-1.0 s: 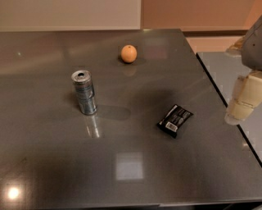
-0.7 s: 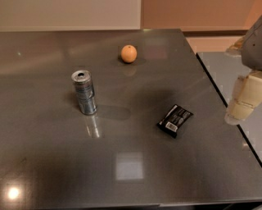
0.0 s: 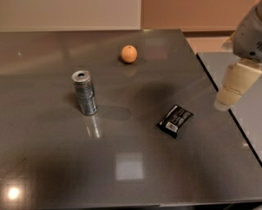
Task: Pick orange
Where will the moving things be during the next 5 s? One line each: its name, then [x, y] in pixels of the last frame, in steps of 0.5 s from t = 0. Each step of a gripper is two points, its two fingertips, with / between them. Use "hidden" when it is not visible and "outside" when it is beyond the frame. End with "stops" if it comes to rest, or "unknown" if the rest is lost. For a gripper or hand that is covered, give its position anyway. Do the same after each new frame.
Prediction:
robot gripper: [220, 107]/[223, 46] [199, 88]/[213, 37] [176, 71]/[198, 30] [158, 61]/[179, 27] [146, 56]/[165, 26] [138, 54]/[154, 28] [132, 56]/[145, 31] [129, 57]/[143, 32] [124, 57]/[138, 35] [121, 58]/[133, 38] [122, 59]/[129, 43]

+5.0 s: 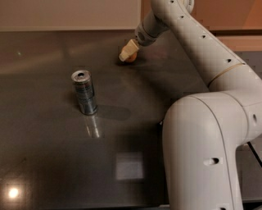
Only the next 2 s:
orange: [129, 54] [130, 52] [132, 48] [134, 38] [134, 30]
robot gripper: [122, 59]/[129, 43] [127, 54]/[129, 46] [129, 50]/[132, 42] [131, 41]/[134, 32] [133, 33]/[134, 23]

